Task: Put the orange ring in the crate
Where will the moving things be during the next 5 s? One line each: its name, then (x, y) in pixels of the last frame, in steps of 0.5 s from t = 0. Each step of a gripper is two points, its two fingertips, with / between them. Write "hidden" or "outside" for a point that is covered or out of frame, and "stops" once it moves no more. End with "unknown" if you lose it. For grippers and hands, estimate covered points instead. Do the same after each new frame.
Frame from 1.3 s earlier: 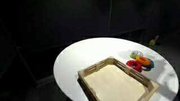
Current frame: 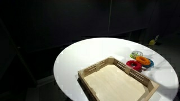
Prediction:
orange ring: (143, 61) (143, 61) (143, 61) (143, 61) (143, 61) (143, 61) (143, 61) (140, 60) (137, 59) (133, 60) (125, 72)
gripper: outside (177, 22)/(168, 26) (170, 29)/(162, 32) (167, 36)/(159, 39) (155, 49)/(148, 53) (147, 56)/(140, 59) (143, 60)/(137, 64) (138, 62)/(136, 63) (134, 60)/(133, 61) (130, 61)/(128, 61) (125, 64)/(123, 64)

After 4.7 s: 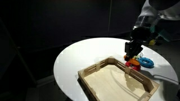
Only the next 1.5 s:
orange ring: (132, 60) (121, 78) (115, 87) (115, 87)
gripper: (129, 62)/(127, 61) (125, 66)/(122, 66) (132, 65)/(123, 65) (138, 56)/(130, 57)

